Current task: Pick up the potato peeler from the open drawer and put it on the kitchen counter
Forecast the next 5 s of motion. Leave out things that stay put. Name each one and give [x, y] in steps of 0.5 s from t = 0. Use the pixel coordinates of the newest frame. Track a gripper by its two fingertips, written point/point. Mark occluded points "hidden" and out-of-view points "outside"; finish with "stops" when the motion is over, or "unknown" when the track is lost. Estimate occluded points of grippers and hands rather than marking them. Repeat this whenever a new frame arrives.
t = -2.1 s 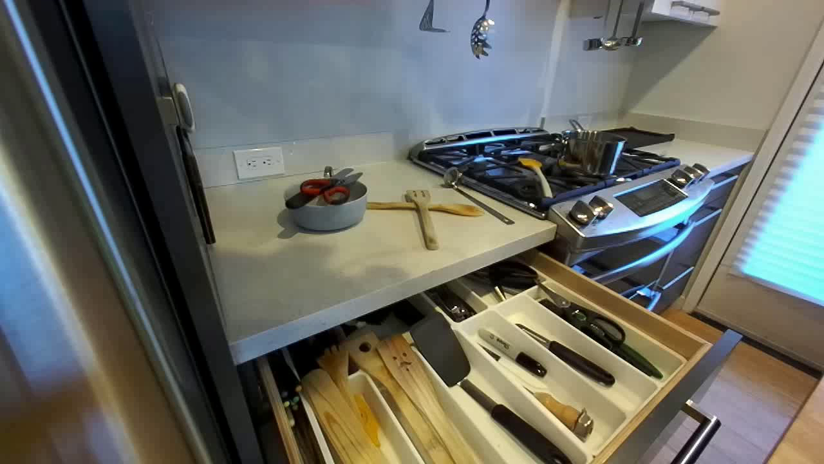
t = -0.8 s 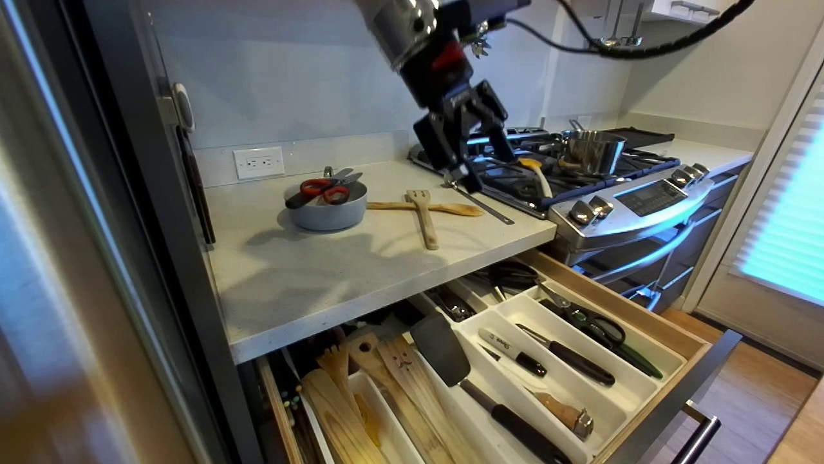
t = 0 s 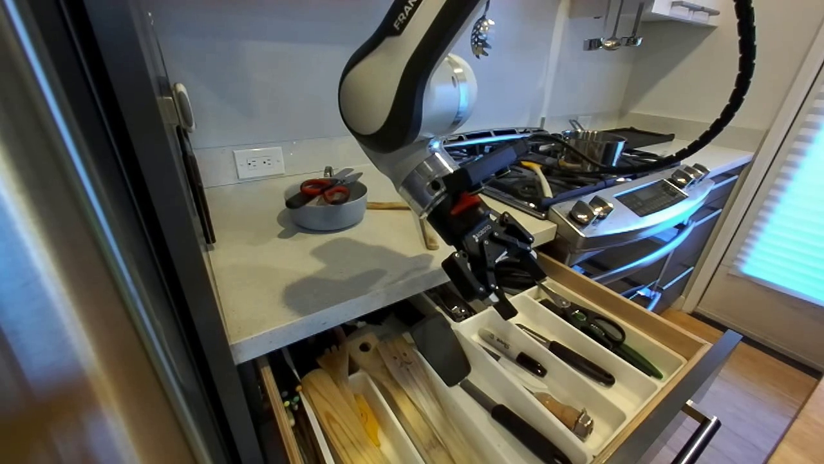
gripper: [541, 278]/[514, 314] [539, 299]/[505, 329] [608, 326]/[569, 348] [596, 297]/[564, 321] [587, 286]/[559, 309] [553, 299]/[532, 324] [563, 317]/[550, 342] [561, 315]/[548, 344] [564, 335]/[558, 349] [573, 354]/[567, 372] [568, 358]/[564, 368]

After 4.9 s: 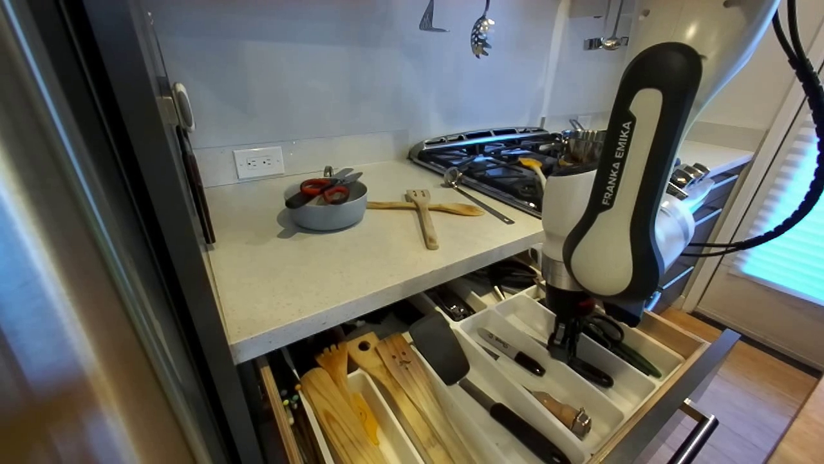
black-handled potato peeler: [568, 358] [591, 347] [596, 300] [521, 233] [487, 198] [471, 161] [437, 180] [427, 188] [420, 193] [412, 197] [411, 213]
gripper: [568, 359]/[564, 370] [597, 352]/[591, 360] [599, 303]/[591, 308] [517, 231]/[508, 232] [487, 207]/[477, 203] [479, 173]/[466, 167] [442, 188]/[428, 185] [440, 197]/[428, 195] [426, 196]/[414, 195] [419, 199]/[406, 198] [444, 198]/[411, 195]

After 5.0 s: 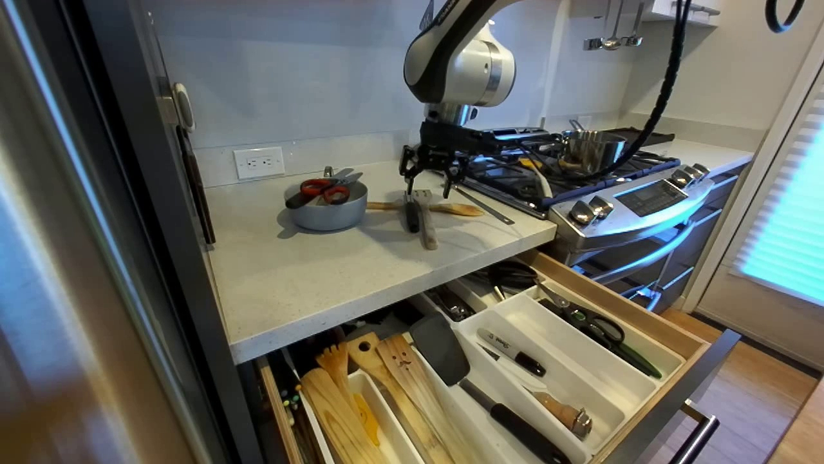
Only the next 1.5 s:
gripper: [444, 198]/[411, 195] [479, 189]/[447, 196] [478, 191]/[446, 199] [493, 224]/[455, 232]

